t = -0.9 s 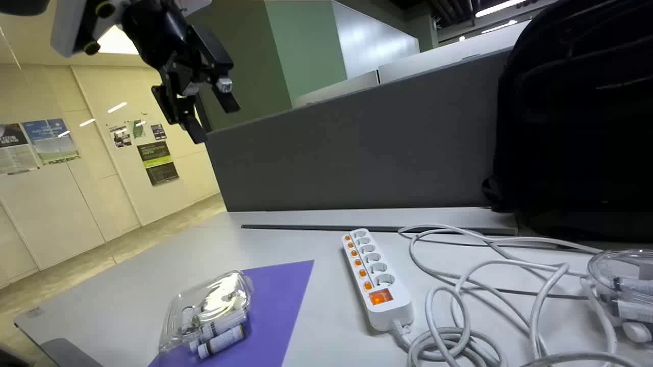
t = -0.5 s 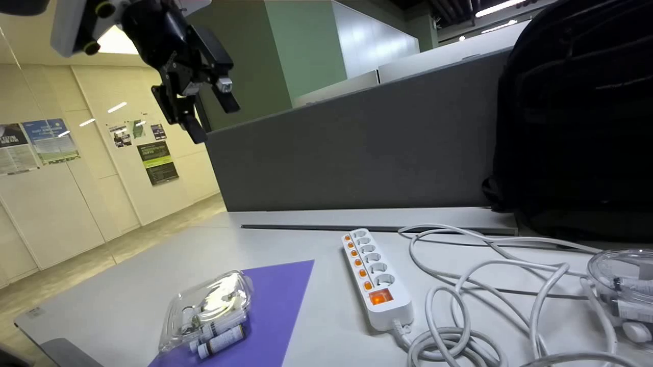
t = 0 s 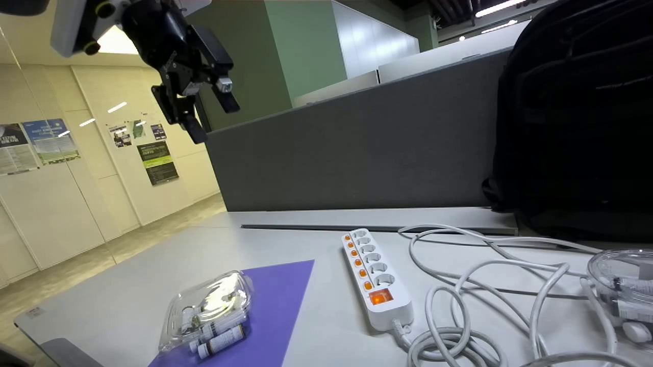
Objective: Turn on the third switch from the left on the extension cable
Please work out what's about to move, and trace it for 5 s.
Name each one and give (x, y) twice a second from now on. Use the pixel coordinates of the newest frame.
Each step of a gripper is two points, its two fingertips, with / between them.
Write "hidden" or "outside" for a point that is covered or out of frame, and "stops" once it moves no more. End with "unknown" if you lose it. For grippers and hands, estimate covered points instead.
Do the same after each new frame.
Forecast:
gripper: (232, 113)/(203, 141) (232, 115)/(202, 142) (255, 154)/(222, 176) (292, 197)/(266, 210) (320, 216)/(312, 218) (334, 228)/(334, 228) (336, 228)/(336, 228) (348, 237)/(348, 237) (352, 248)/(352, 248) stops

